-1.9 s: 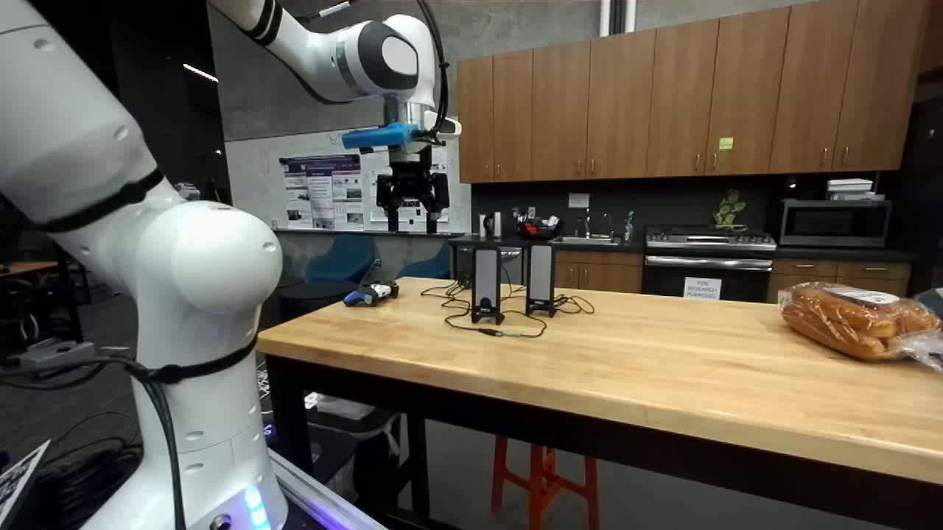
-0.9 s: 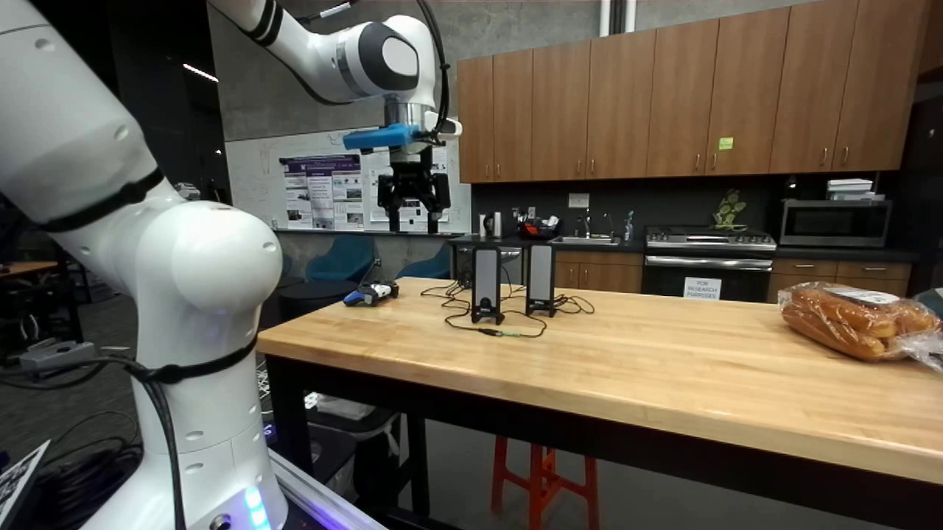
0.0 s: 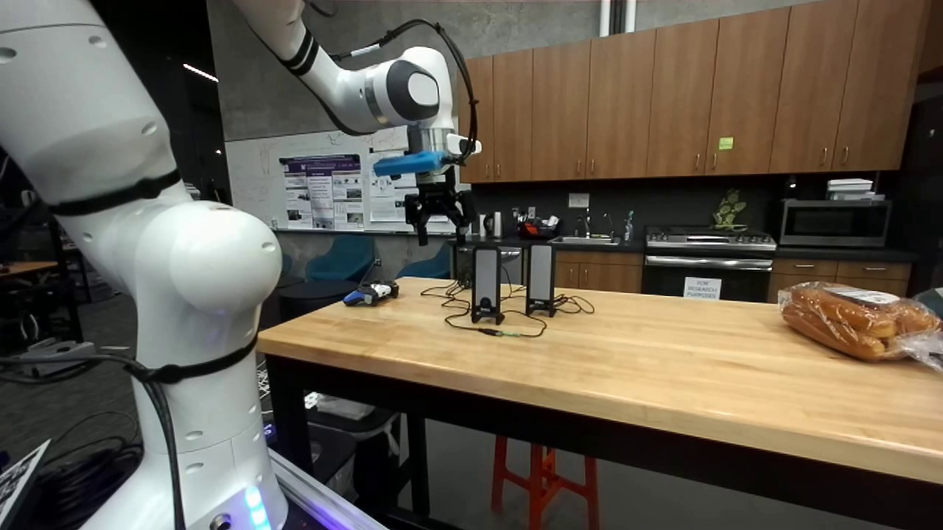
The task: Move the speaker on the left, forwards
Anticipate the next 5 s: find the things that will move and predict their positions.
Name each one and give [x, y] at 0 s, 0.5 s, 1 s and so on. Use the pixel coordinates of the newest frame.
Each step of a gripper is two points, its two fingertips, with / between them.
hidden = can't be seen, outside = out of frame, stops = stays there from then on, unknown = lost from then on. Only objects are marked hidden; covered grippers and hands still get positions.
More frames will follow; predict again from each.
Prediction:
gripper: [459, 249]/[424, 248] [476, 255]/[441, 255] [487, 259]/[452, 260] [498, 259]/[463, 261] [508, 260]/[473, 263] [504, 265]/[478, 267] [503, 265]/[477, 267] [500, 263]/[475, 265] [502, 261]/[478, 263] [505, 256]/[481, 257] [506, 255]/[483, 255]

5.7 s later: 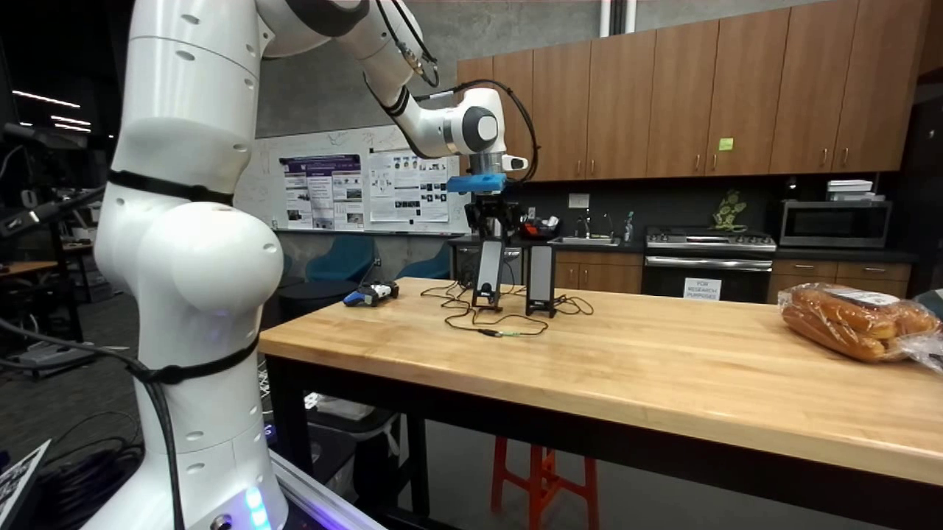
gripper: [506, 245]/[484, 244] [508, 245]/[485, 244] [514, 244]/[486, 243] [513, 243]/[480, 243] [504, 257]/[471, 256] [492, 267]/[459, 266] [494, 265]/[461, 264] [497, 258]/[465, 258] stops

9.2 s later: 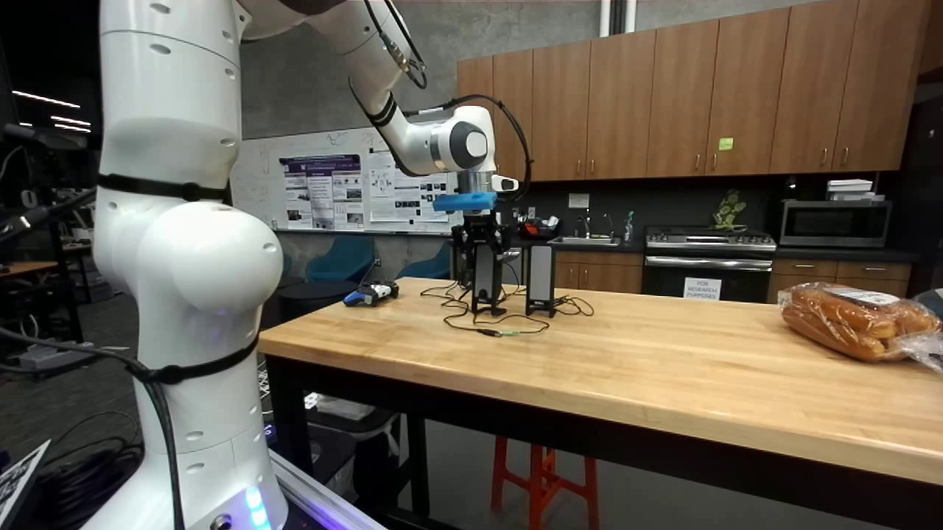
black and gray speaker: [486, 280] [490, 269] [494, 259] [493, 260] [492, 261] [494, 261] [497, 264] stops
gripper: [496, 271]/[471, 270] [498, 266]/[474, 265] [502, 253]/[479, 253] [499, 257]/[475, 256] [499, 256]/[476, 254] [502, 254]/[479, 252] [506, 256]/[484, 254] [507, 263]/[485, 262] [512, 260]/[482, 258] [513, 251]/[482, 250] [498, 242]/[465, 242]

